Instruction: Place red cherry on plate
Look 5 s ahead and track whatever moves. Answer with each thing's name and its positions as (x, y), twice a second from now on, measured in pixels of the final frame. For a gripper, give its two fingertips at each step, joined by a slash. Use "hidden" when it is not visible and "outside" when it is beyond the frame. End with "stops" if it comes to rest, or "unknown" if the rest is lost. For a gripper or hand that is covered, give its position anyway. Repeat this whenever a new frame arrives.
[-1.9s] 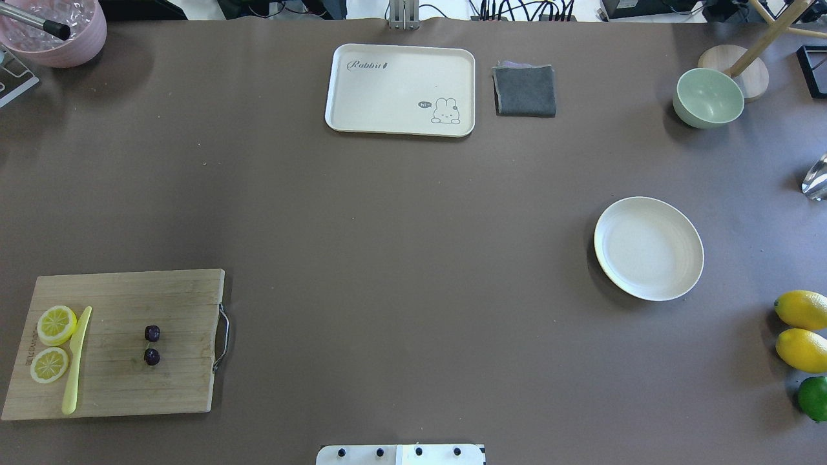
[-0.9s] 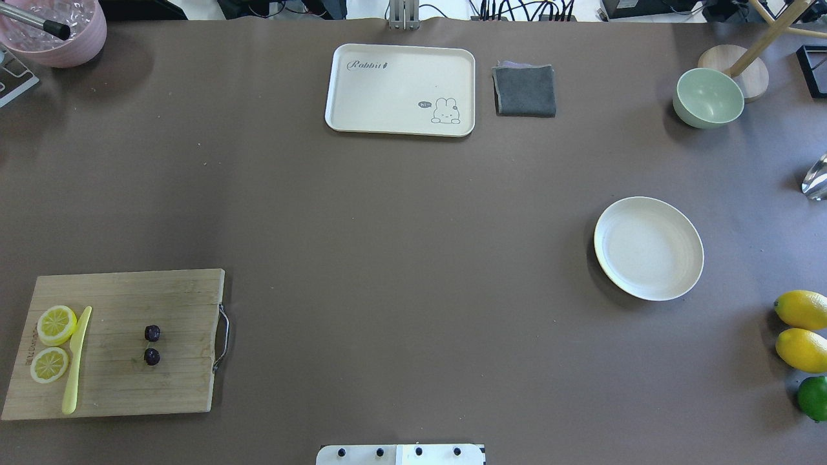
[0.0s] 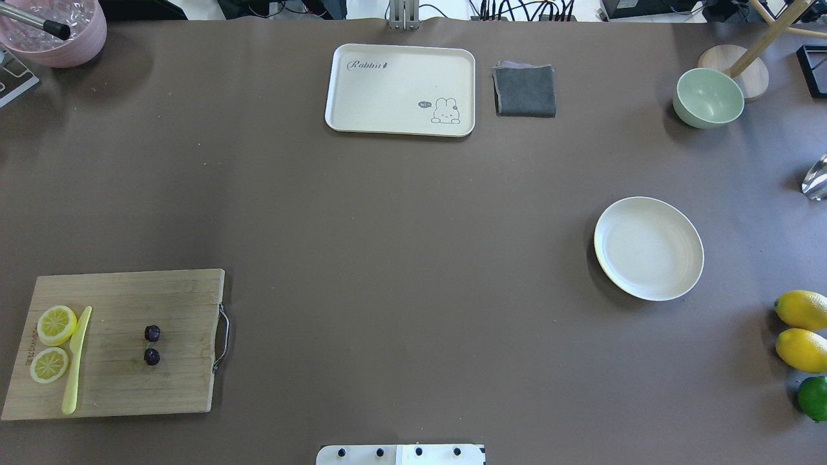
round white plate: (649, 248) (649, 248) (649, 248) (649, 248) (649, 248) (649, 248) (649, 248) (629, 236) (578, 231) (509, 248) (440, 265)
robot's left gripper: outside outside outside outside outside outside outside outside outside outside/(42, 229) (66, 294)/(114, 284)
robot's right gripper: outside outside outside (758, 193)/(790, 178) (693, 199)/(726, 185) (680, 213)/(713, 201) (668, 228)/(695, 217) (670, 223)/(674, 222) (618, 204)/(620, 203) (533, 231)/(535, 232) (476, 262)/(478, 262)

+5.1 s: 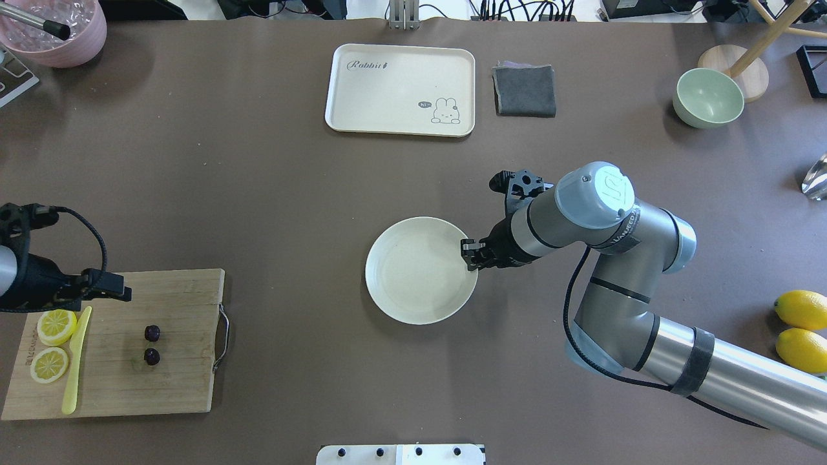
round white plate: (421, 270) (413, 274) (401, 276) stops
pair of dark red cherries: (151, 345) (151, 345) (153, 344) (172, 336) (227, 311) (312, 287) (376, 282) (384, 285) stops
robot's left gripper: (80, 304)/(128, 295) (128, 330)/(170, 322) (143, 335)/(172, 330) (159, 329)/(166, 328) (213, 301)/(219, 300) (309, 265)/(315, 264) (373, 270)/(379, 269) (372, 271)/(396, 267) (317, 234)/(364, 231) (153, 165)/(199, 178) outside
robot's right gripper: (471, 266)/(473, 266) (463, 272)/(466, 272) (451, 273)/(453, 273) (436, 255)/(465, 259) (519, 228)/(561, 237) (624, 221)/(665, 225) (673, 224)/(714, 224) (679, 225)/(720, 226) (708, 201)/(749, 202) (792, 168)/outside outside

